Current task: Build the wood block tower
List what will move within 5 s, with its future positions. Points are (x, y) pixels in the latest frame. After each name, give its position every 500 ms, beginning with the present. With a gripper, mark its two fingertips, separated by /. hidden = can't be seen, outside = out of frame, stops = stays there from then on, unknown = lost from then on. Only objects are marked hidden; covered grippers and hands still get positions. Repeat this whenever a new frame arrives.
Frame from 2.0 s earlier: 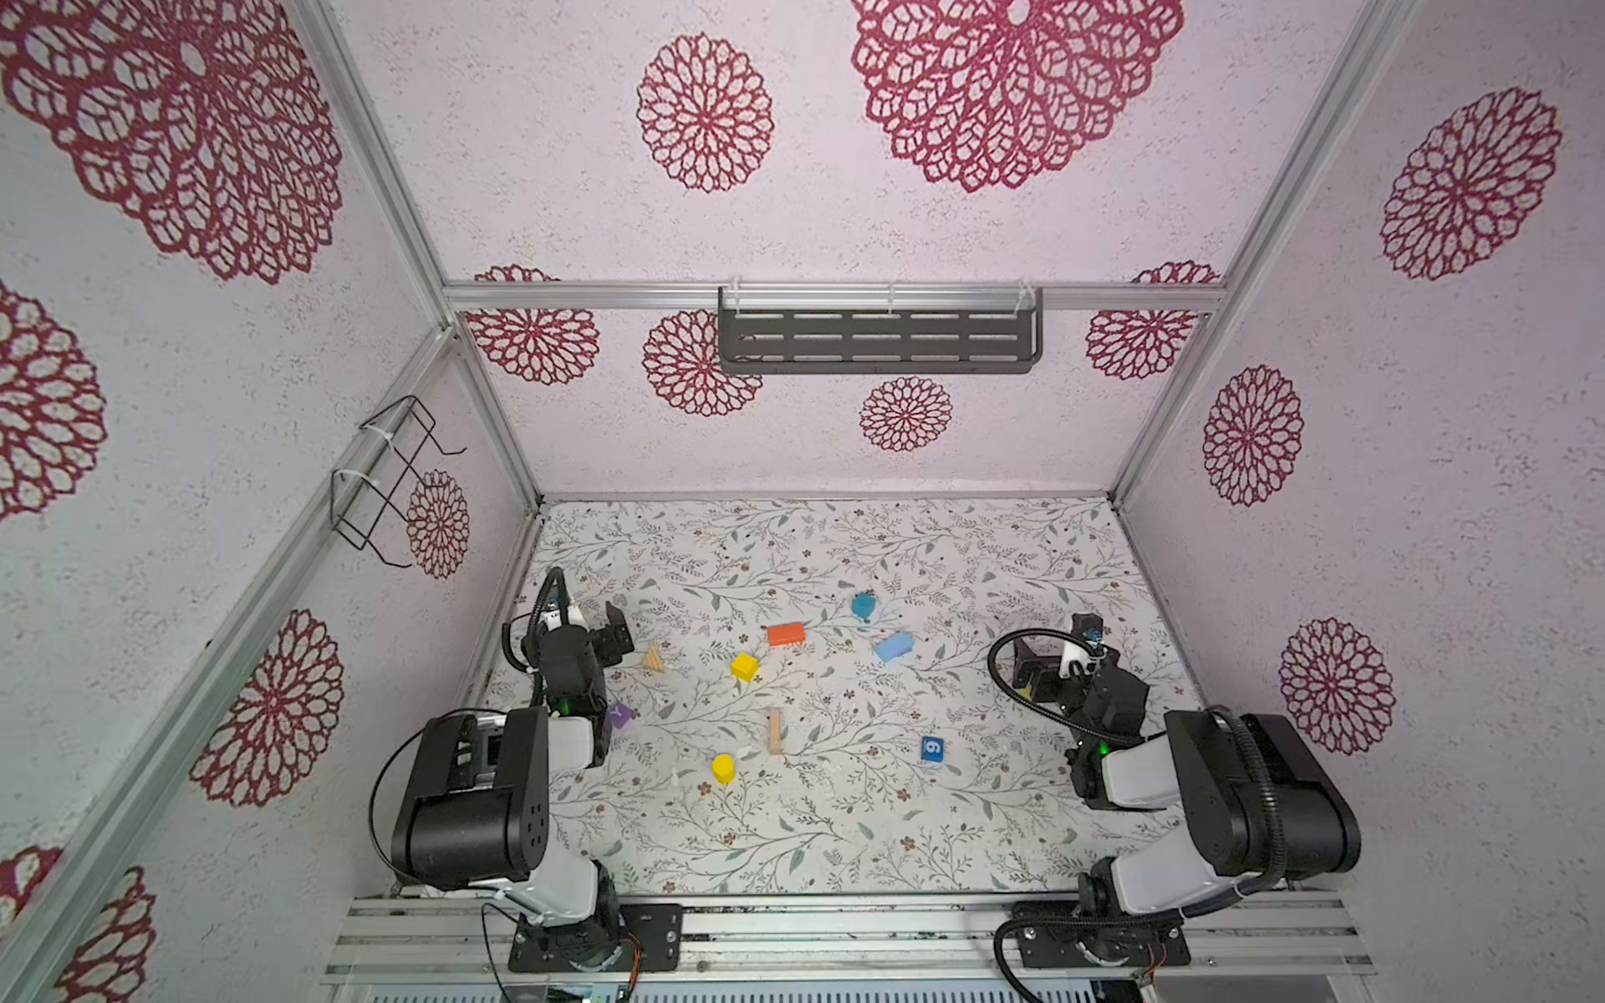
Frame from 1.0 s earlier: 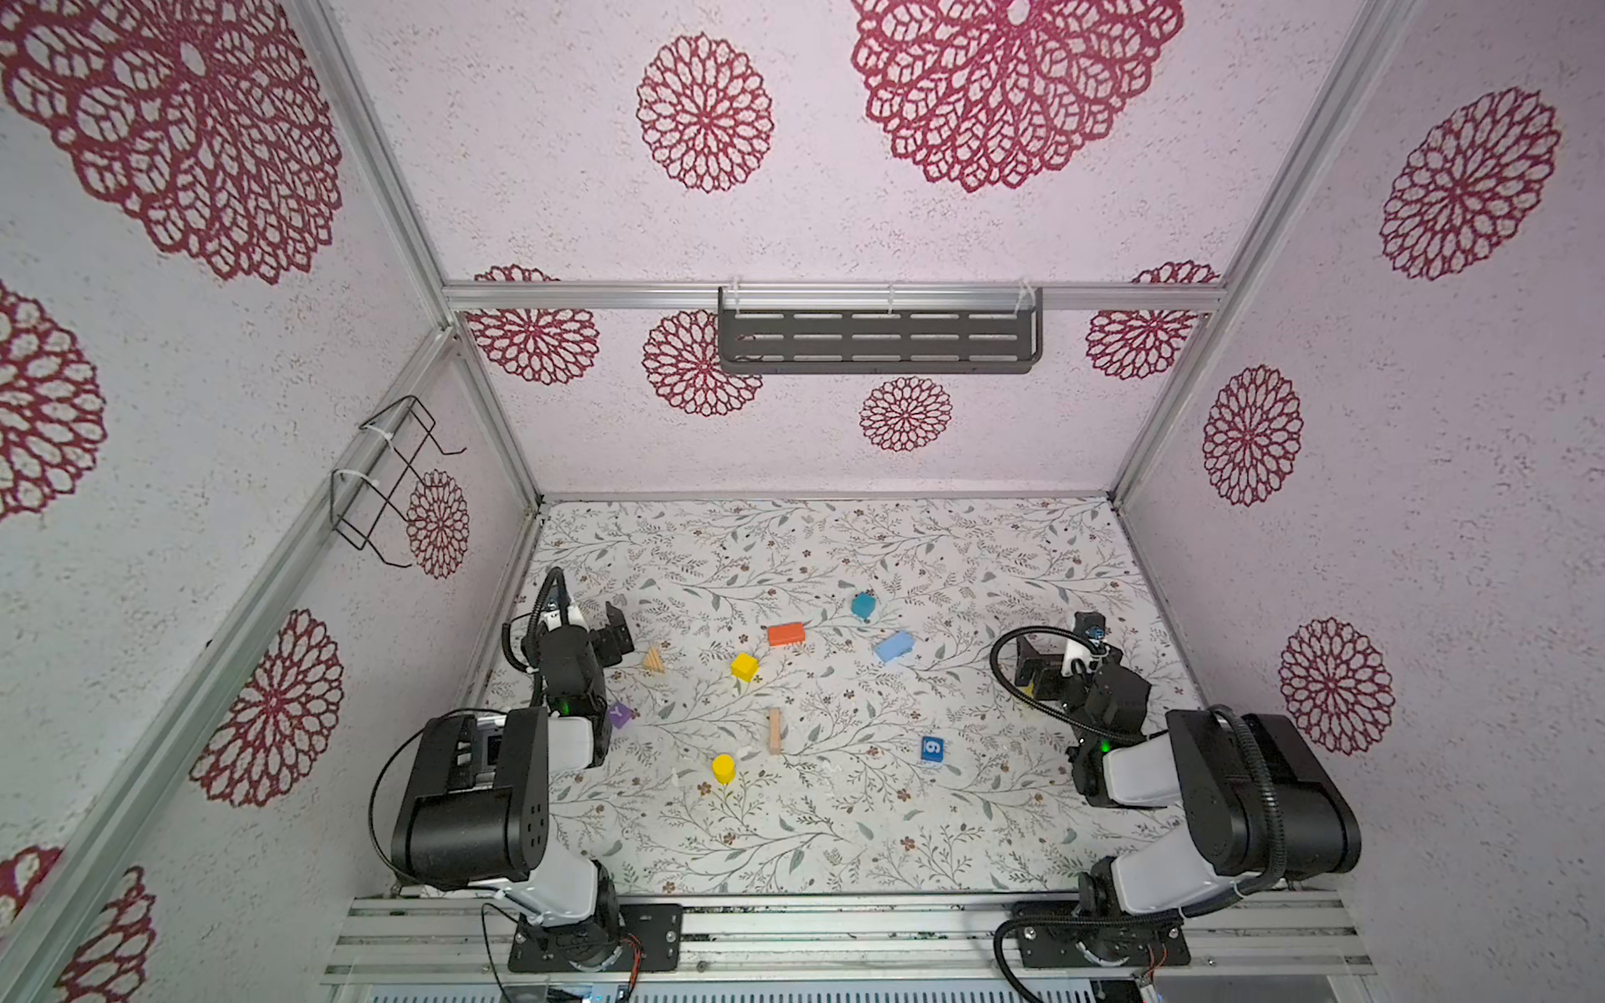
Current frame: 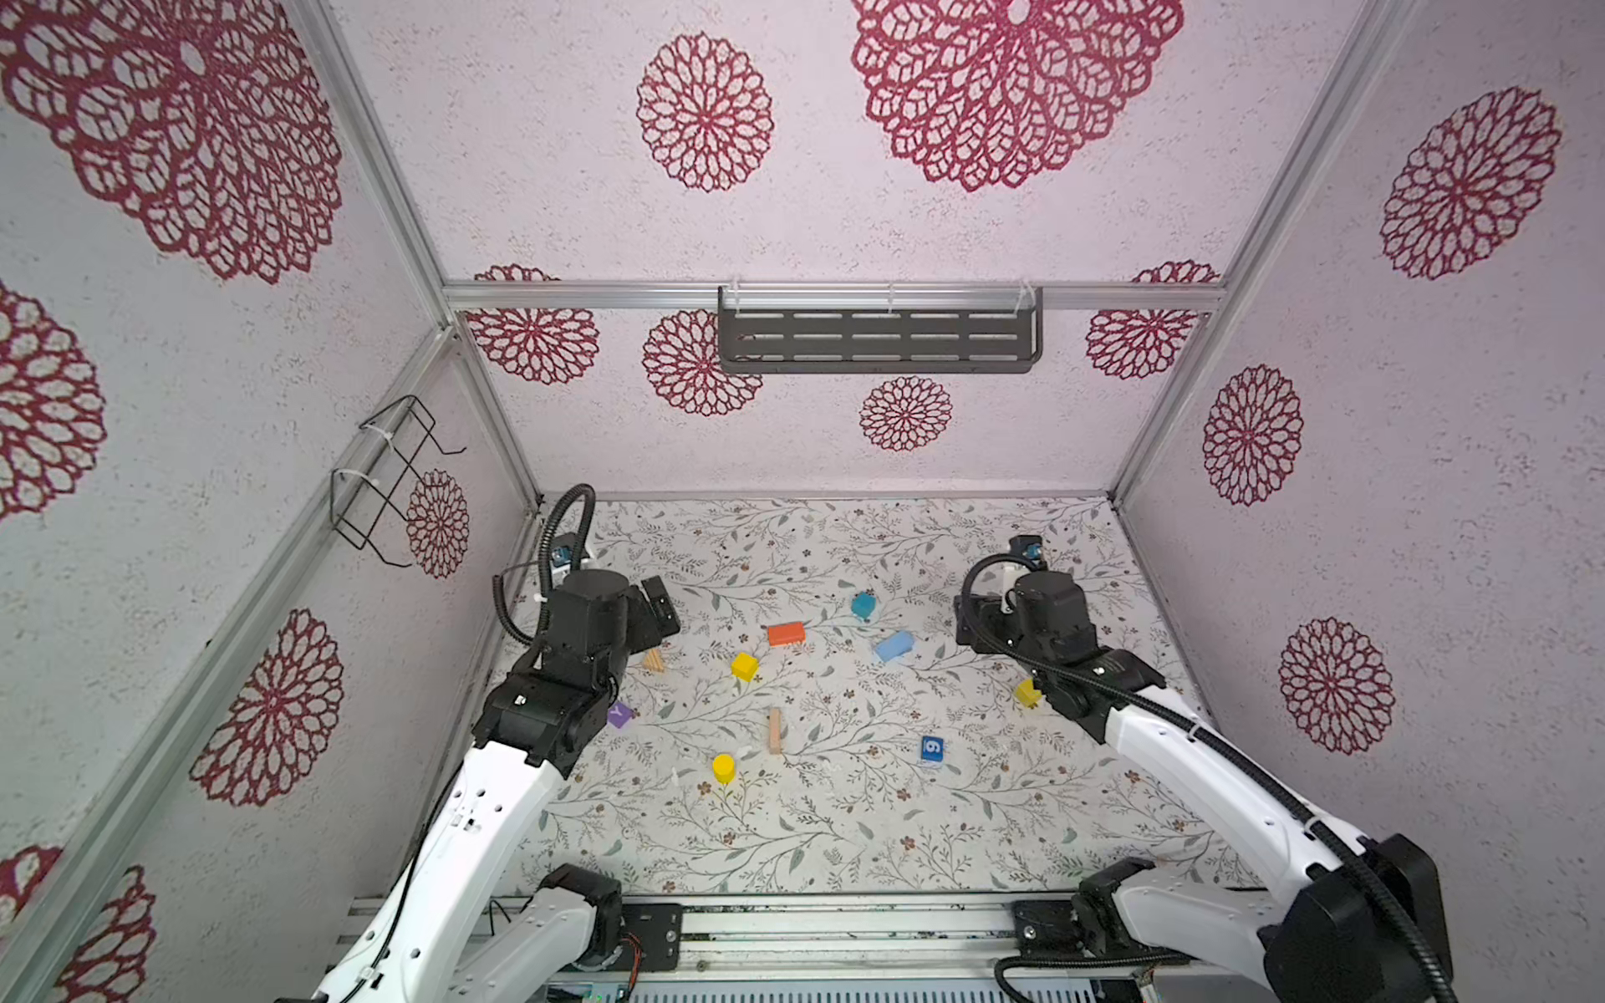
natural wood rectangular block: (775, 732) (775, 732) (775, 732) (775, 732) hidden hidden hidden hidden hidden (833, 705) (834, 705)
robot's left gripper: (589, 609)/(659, 584) (653, 690)/(719, 673) (668, 697)/(717, 686) (637, 710)/(702, 690) (622, 718)/(688, 695) (632, 722)/(698, 698) (645, 716)/(710, 693) (665, 710)/(728, 688) (670, 705)/(732, 683) stops
robot's right gripper: (956, 602)/(1011, 603) (887, 650)/(947, 641) (869, 664)/(904, 655) (784, 690)/(814, 681) (765, 720)/(791, 712) (770, 734)/(785, 731) (798, 715)/(807, 716) (797, 697)/(816, 701) (816, 695)/(832, 698) (821, 696)/(839, 700) (830, 694)/(857, 699)

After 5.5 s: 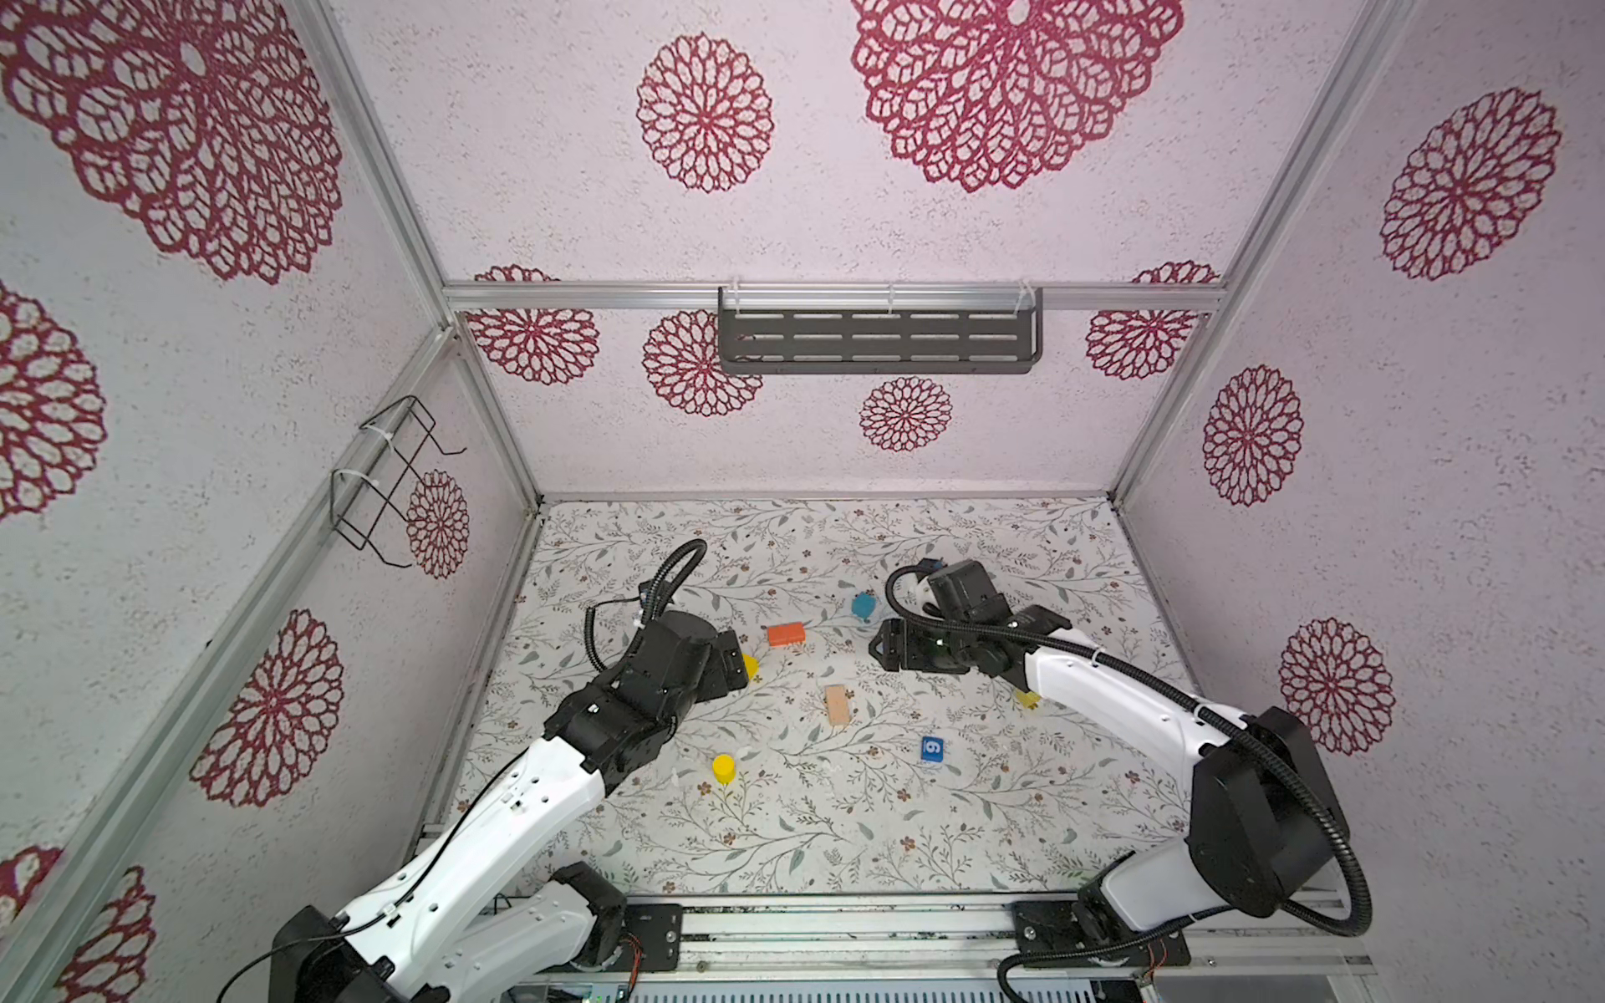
light blue rectangular block: hidden hidden (895, 644) (895, 644) (895, 644) (902, 656) hidden hidden hidden (877, 705) (874, 704)
robot's left gripper: (669, 659)/(735, 643) (682, 640)/(749, 630) (687, 638)/(752, 626) (691, 638)/(756, 627) (690, 640)/(755, 628) (688, 648)/(753, 635) (682, 681)/(746, 666) (682, 698)/(745, 681) (693, 685)/(757, 670) (750, 681)/(787, 676) (782, 682)/(803, 680)
robot's right gripper: (870, 650)/(915, 653) (873, 644)/(922, 633) (873, 643)/(919, 631) (875, 648)/(919, 633) (879, 645)/(911, 634) (884, 658)/(916, 647) (855, 700)/(884, 681) (856, 710)/(891, 687) (889, 680)/(896, 678) (897, 721)/(899, 721) (895, 721)/(896, 721)

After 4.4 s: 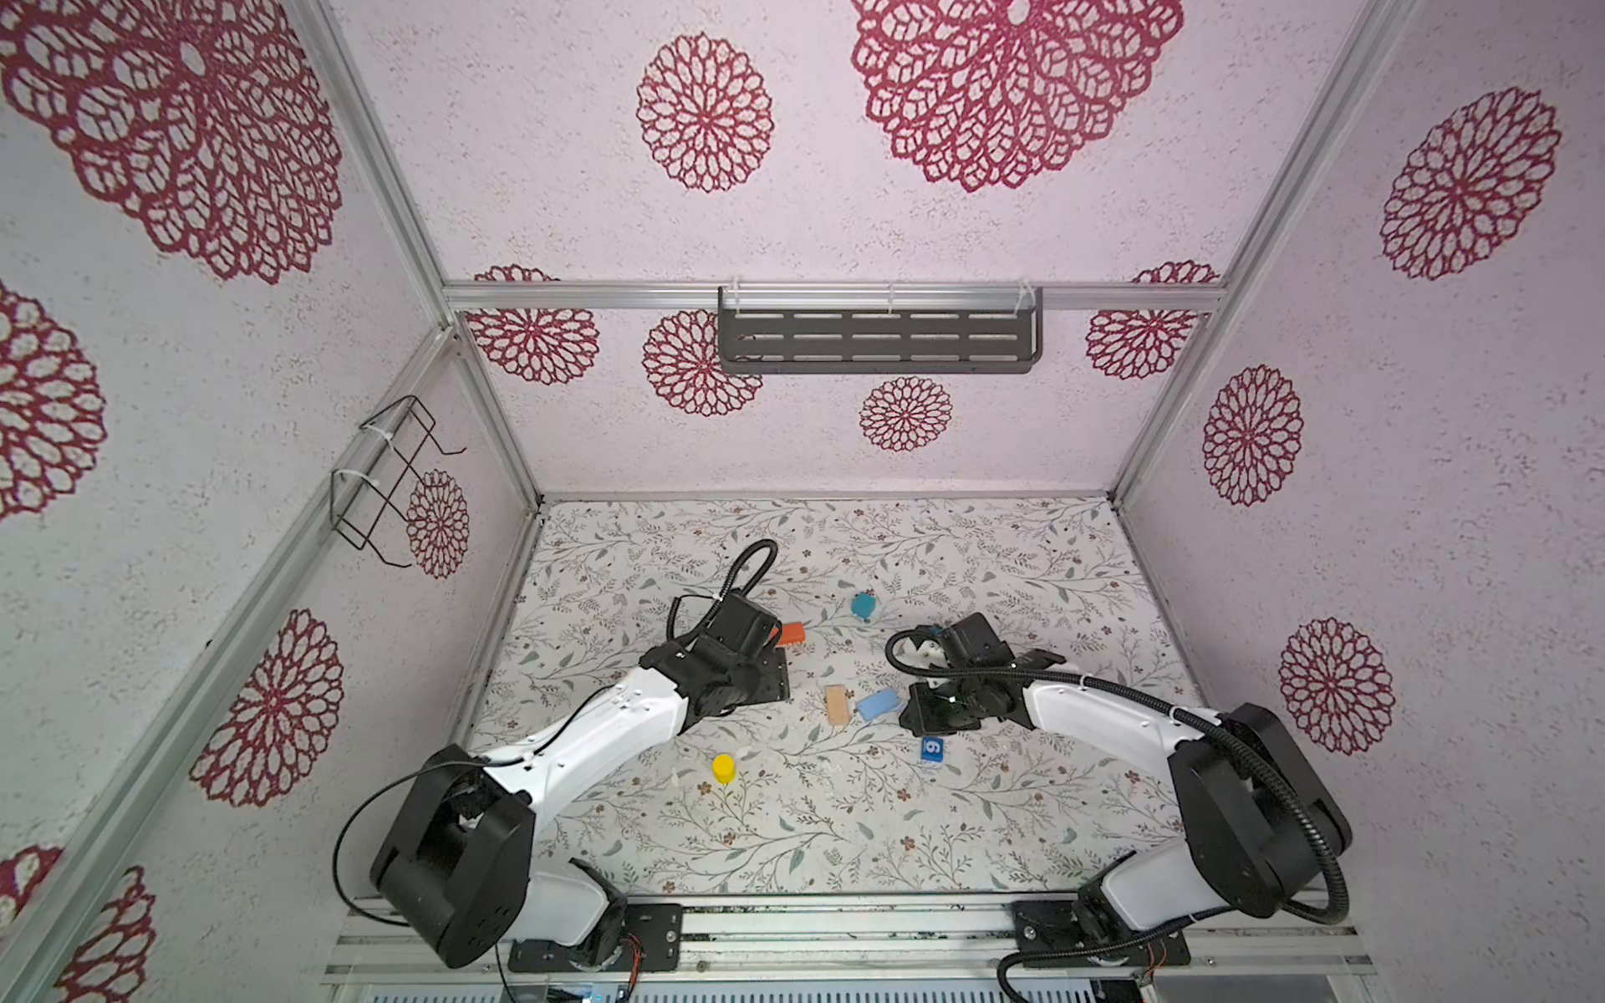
robot's left gripper: (741, 680)/(785, 675) (783, 681)/(802, 680) (772, 674)/(814, 671) (767, 666)/(811, 663) (751, 667)/(801, 663) (745, 665)/(798, 661) (730, 648)/(793, 644) (732, 626)/(795, 622) (751, 618)/(811, 614) (759, 633)/(810, 623) (762, 633)/(809, 624)
robot's right gripper: (901, 723)/(902, 723) (894, 721)/(896, 721) (888, 696)/(890, 696) (878, 689)/(880, 689) (868, 695)/(870, 695) (865, 699)/(867, 699) (872, 684)/(893, 683) (915, 661)/(955, 663) (957, 654)/(1006, 663) stops

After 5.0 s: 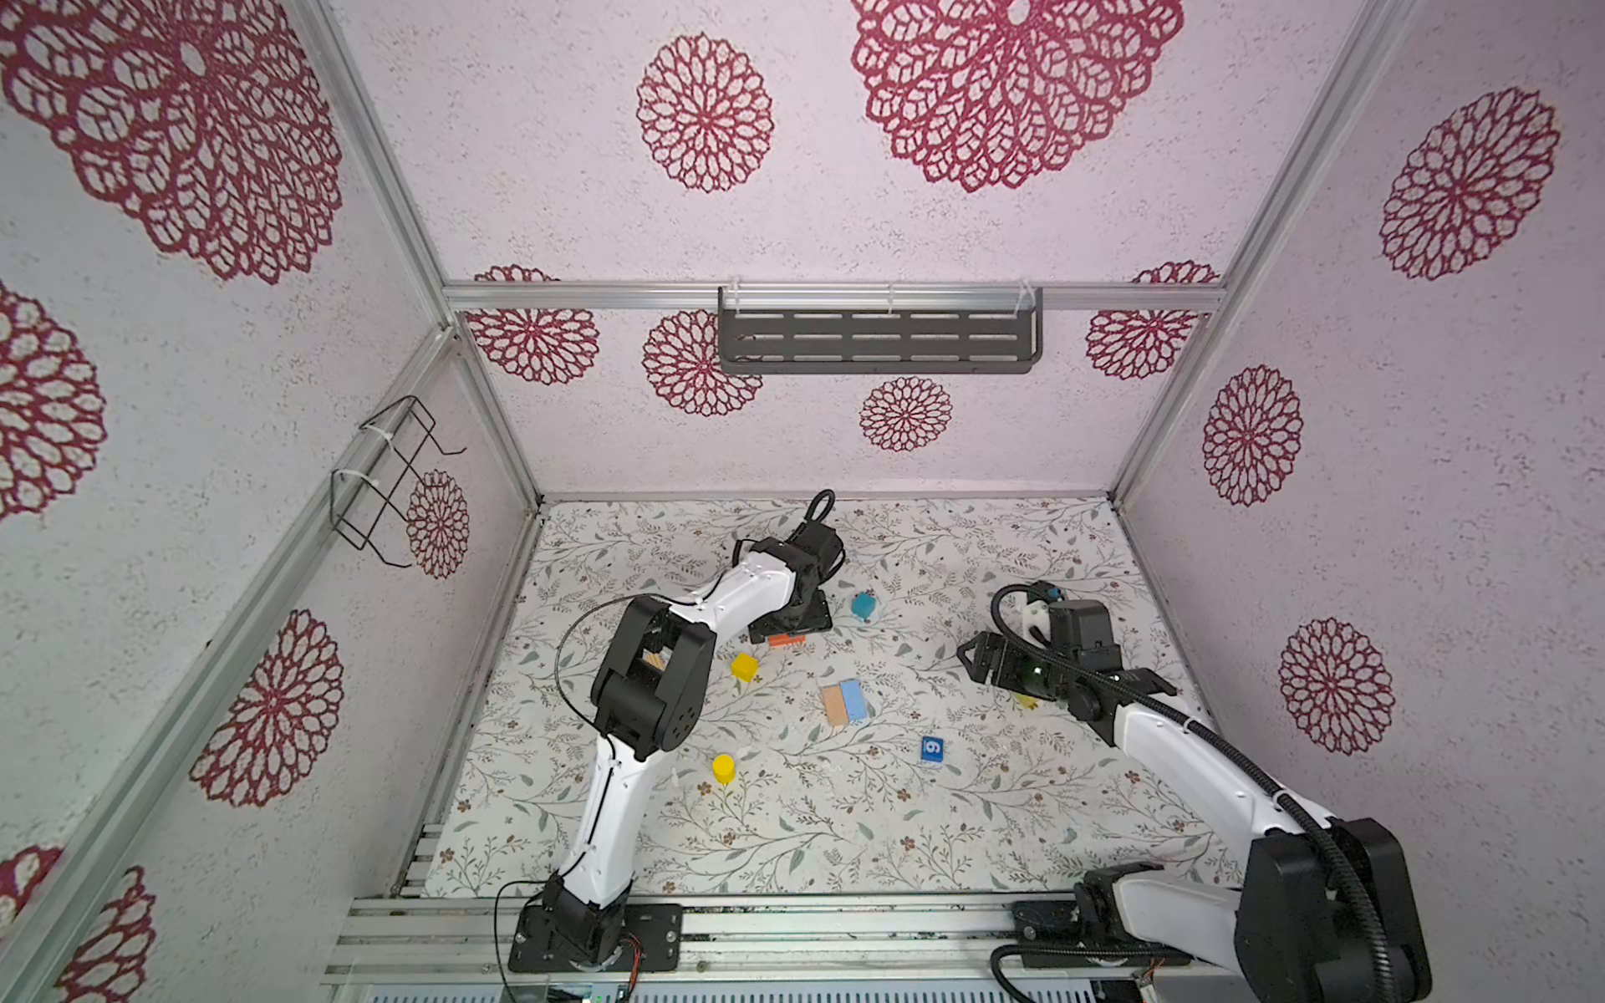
robot's left gripper: (762, 633)/(809, 624) (763, 638)/(804, 631) (766, 639)/(800, 634) (764, 643)/(799, 638) (790, 638)/(828, 633) (831, 678)/(870, 674) (827, 699)/(865, 693) stops
robot's right gripper: (960, 652)/(1006, 665) (959, 652)/(1005, 665) (959, 652)/(1004, 665) (958, 652)/(1005, 665) (974, 634)/(1022, 655) (989, 644)/(1035, 670) (995, 646)/(1041, 676) (993, 646)/(1039, 675) stops

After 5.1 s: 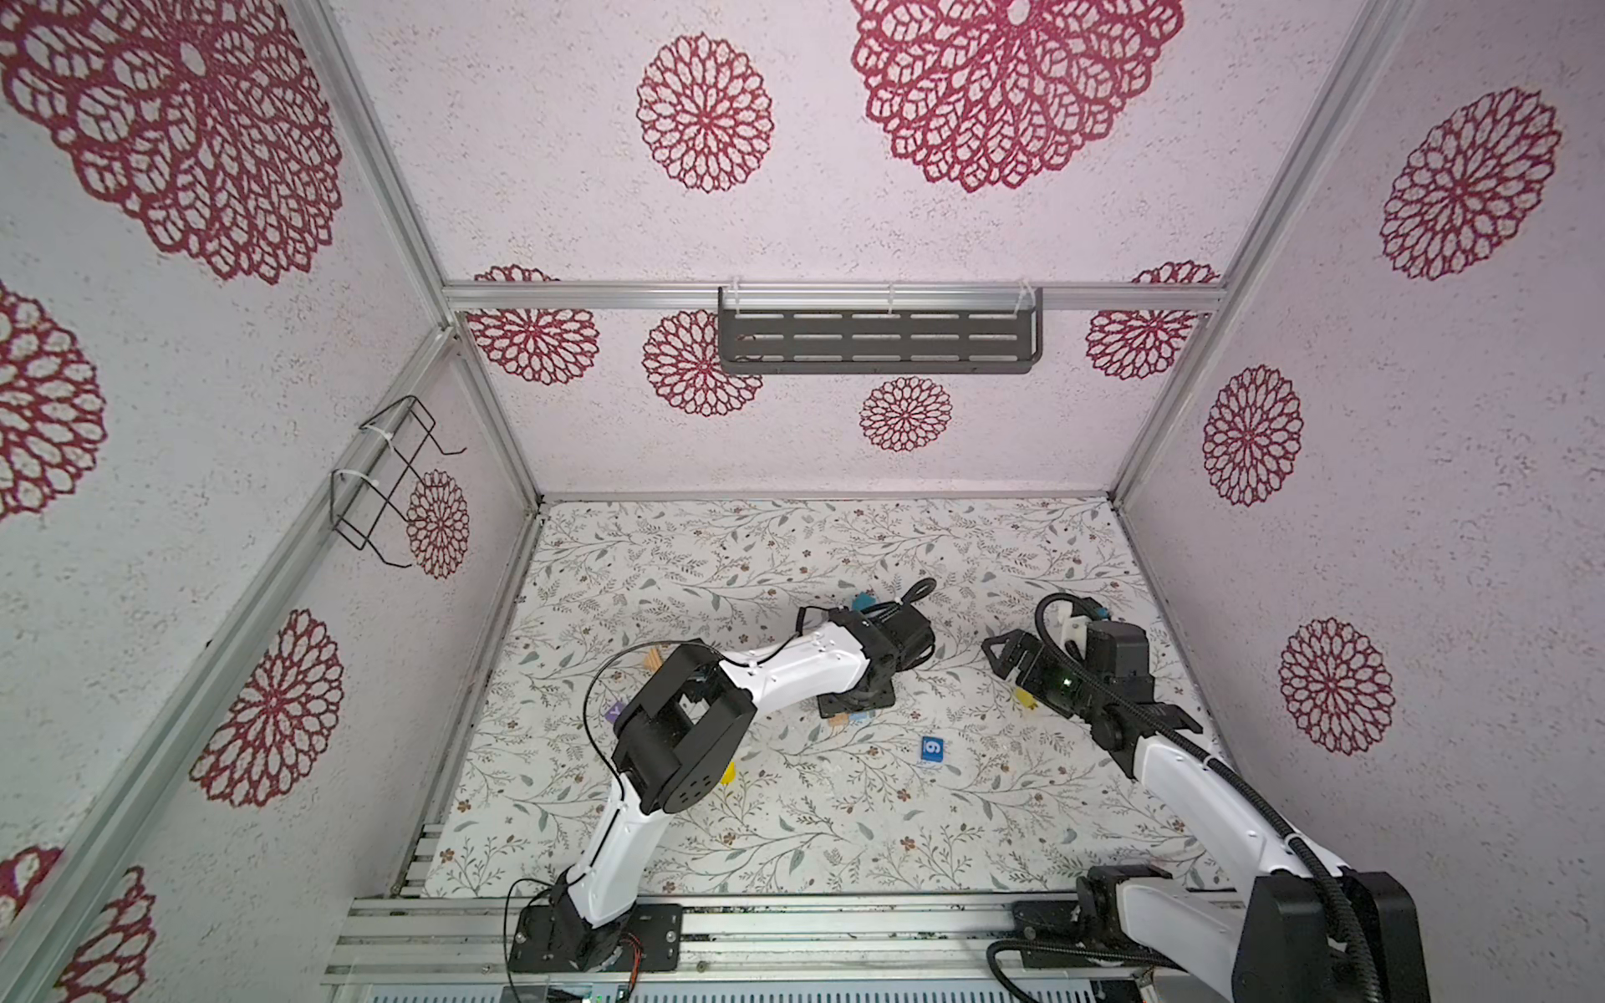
robot's left gripper: (830, 702)/(867, 696) (825, 701)/(861, 694) (815, 705)/(870, 695) (792, 682)/(856, 672) (729, 703)/(795, 696) (709, 714)/(773, 707) (701, 718)/(764, 710) (691, 717)/(752, 706) (686, 715)/(747, 704) (666, 717)/(727, 702) (642, 719)/(703, 696)
robot's right gripper: (985, 644)/(1028, 672) (985, 644)/(1028, 672) (983, 644)/(1026, 672) (1000, 651)/(1047, 674) (1017, 673)/(1059, 693) (1013, 686)/(1052, 709) (1008, 678)/(1041, 696) (1016, 690)/(1036, 700) (993, 677)/(1012, 682) (917, 647)/(936, 648) (851, 661)/(870, 658)

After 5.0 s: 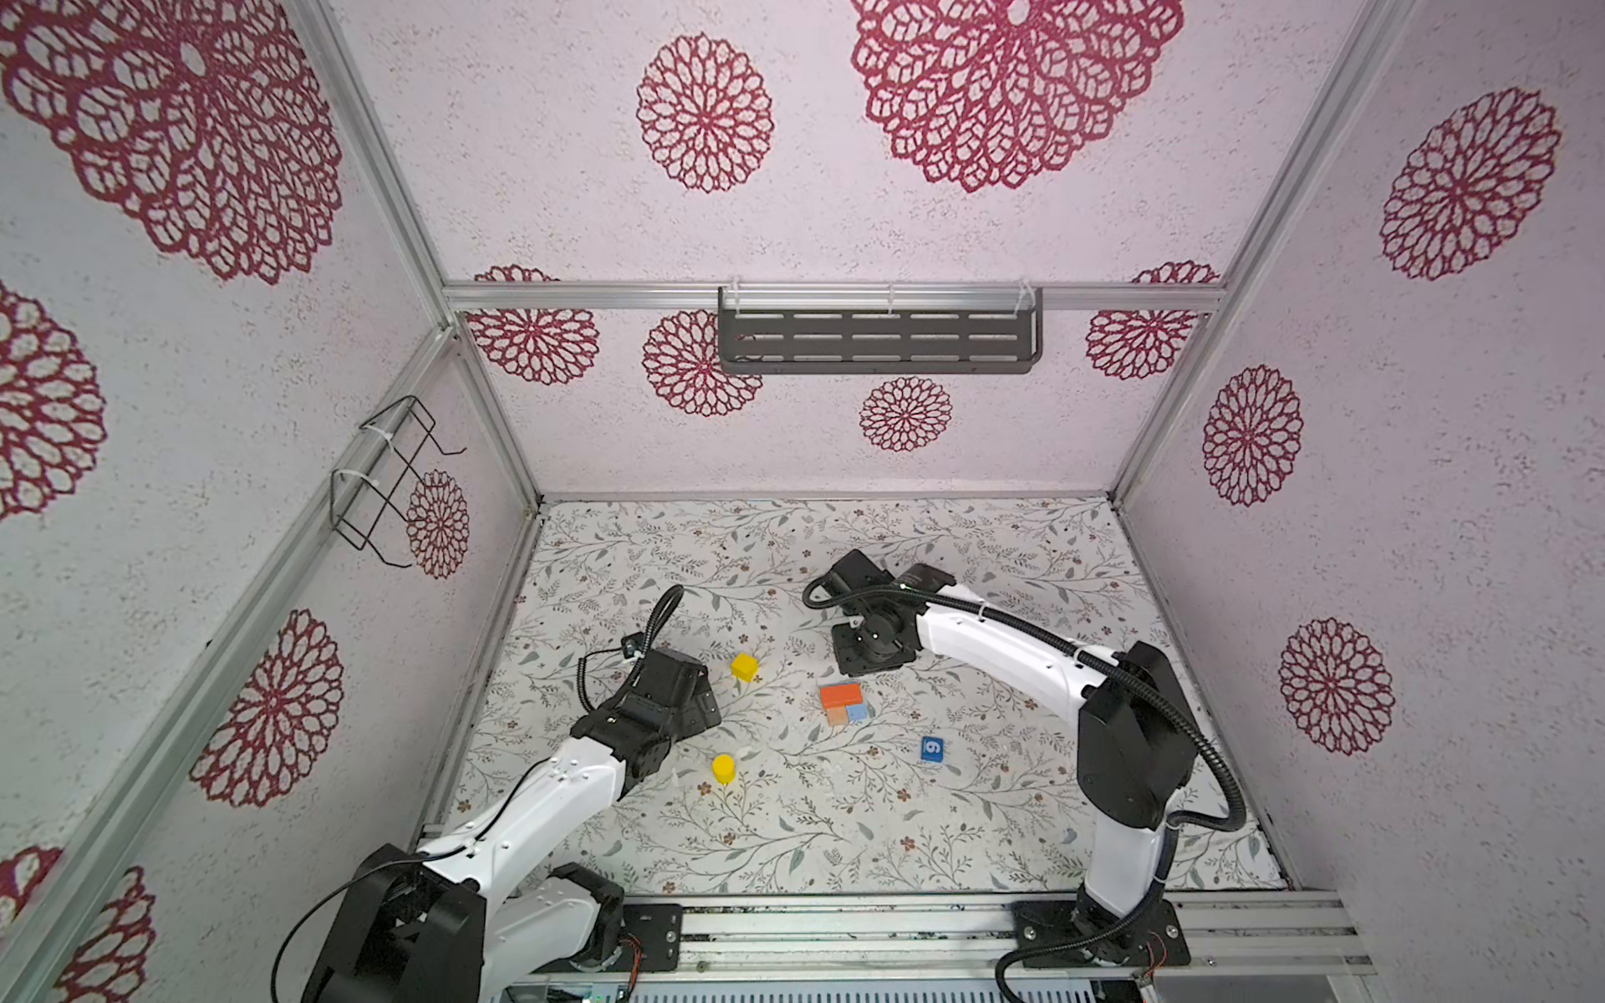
robot's left gripper: (642, 719)/(703, 696) (638, 719)/(698, 694) (638, 720)/(698, 695) (640, 722)/(699, 697) (640, 722)/(699, 696) (641, 722)/(700, 697) (654, 713)/(713, 690) (669, 670)/(727, 646) (677, 637)/(737, 613) stops
robot's right gripper: (851, 661)/(870, 658) (821, 682)/(840, 677) (820, 686)/(839, 681) (825, 695)/(844, 690) (824, 694)/(843, 690) (820, 702)/(855, 694) (822, 666)/(857, 656) (878, 607)/(904, 600) (868, 594)/(896, 583) (856, 597)/(885, 586) (854, 597)/(876, 589)

